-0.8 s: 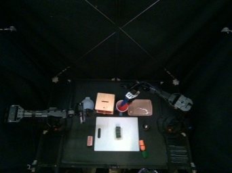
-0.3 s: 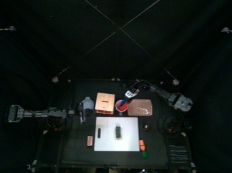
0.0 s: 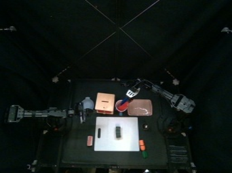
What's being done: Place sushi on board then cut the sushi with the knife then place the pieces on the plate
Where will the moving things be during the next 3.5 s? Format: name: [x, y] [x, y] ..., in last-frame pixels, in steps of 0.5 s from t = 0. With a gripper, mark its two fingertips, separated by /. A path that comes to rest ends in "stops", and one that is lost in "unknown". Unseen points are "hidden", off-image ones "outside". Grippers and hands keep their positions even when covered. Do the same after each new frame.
red plastic knife: [127, 103] [129, 102] [127, 107] [126, 112] [123, 119] [121, 123] [121, 123] [120, 124]
robot's left gripper: [95, 111]/[95, 111] [95, 111]/[95, 111] [94, 110]/[94, 110] [94, 111]/[94, 111] [96, 115]/[96, 120] [100, 115]/[100, 123] [106, 119]/[105, 127] [110, 121]/[109, 129]
robot's right gripper: [129, 102]/[130, 101] [133, 100]/[134, 99] [134, 106]/[135, 104] [135, 113]/[135, 111] [131, 123]/[131, 121] [130, 125]/[130, 123] [129, 125]/[129, 123] [128, 126]/[128, 124]

